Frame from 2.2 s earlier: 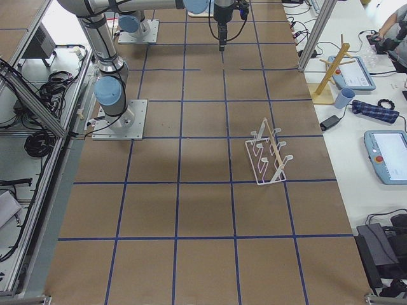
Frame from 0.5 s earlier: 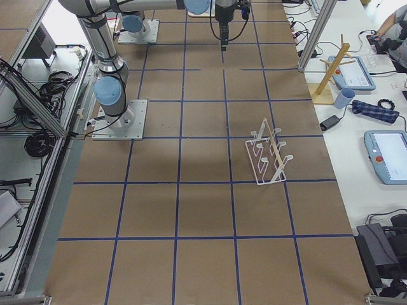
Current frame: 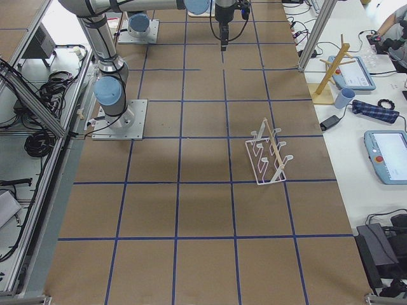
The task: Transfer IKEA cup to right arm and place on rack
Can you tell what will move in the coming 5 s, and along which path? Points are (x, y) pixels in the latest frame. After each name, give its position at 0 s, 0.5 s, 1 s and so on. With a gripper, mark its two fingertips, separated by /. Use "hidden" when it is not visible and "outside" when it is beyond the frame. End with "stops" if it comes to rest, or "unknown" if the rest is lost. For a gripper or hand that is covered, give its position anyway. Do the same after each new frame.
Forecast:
robot's left gripper: outside outside outside outside outside/(207, 0) outside/(207, 2) (210, 1)/(206, 5) (209, 3)/(207, 5) (208, 3)/(208, 3) outside outside

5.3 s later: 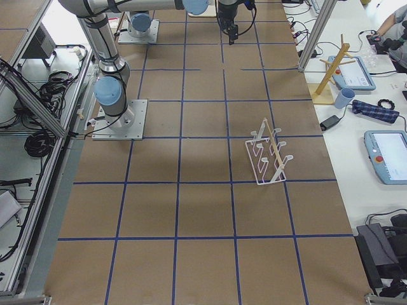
robot's left gripper: (224, 2)/(224, 2) (229, 5)/(229, 5) (223, 3)/(223, 3) (213, 5)/(213, 4) (211, 2)/(211, 2) (208, 3)/(208, 2) (207, 2)/(207, 2) (206, 2)/(206, 1) stops
robot's right gripper: (223, 31)/(231, 44) (224, 32)/(238, 43) (228, 28)/(246, 36) (221, 15)/(241, 16) outside outside (203, 4)/(223, 1) outside outside outside outside

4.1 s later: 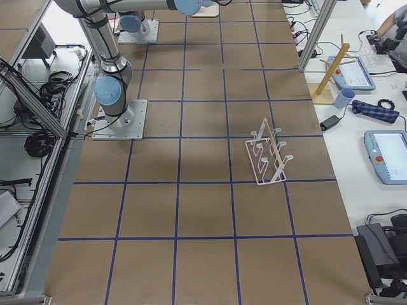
light blue cup: hidden hidden hidden hidden hidden hidden hidden (212, 60) (219, 77) (230, 106) (238, 115)
robot's left gripper: (204, 2)/(204, 1) (203, 1)/(204, 0) (203, 1)/outside (203, 1)/outside (203, 4)/outside (202, 8)/outside (203, 8)/outside outside outside outside outside
robot's right gripper: outside outside outside outside/(211, 0) outside/(211, 0) (198, 3)/(211, 3) (199, 23)/(213, 23) (204, 53)/(220, 54) (212, 80)/(228, 82) (225, 105)/(241, 108) (234, 113)/(251, 115)

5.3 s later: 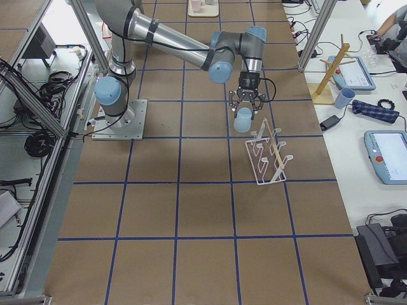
light blue cup: (243, 120) (247, 123) (251, 126) (252, 129) (252, 132) (252, 135) stops
robot's right gripper: (236, 119)/(252, 121) (240, 122)/(255, 123) (245, 126)/(260, 126) (246, 127)/(261, 127) (246, 128)/(261, 129) (246, 128)/(261, 129) (245, 127)/(266, 127) (249, 111)/(270, 111) (233, 82)/(252, 86) (222, 52)/(232, 62) (219, 42)/(222, 55)

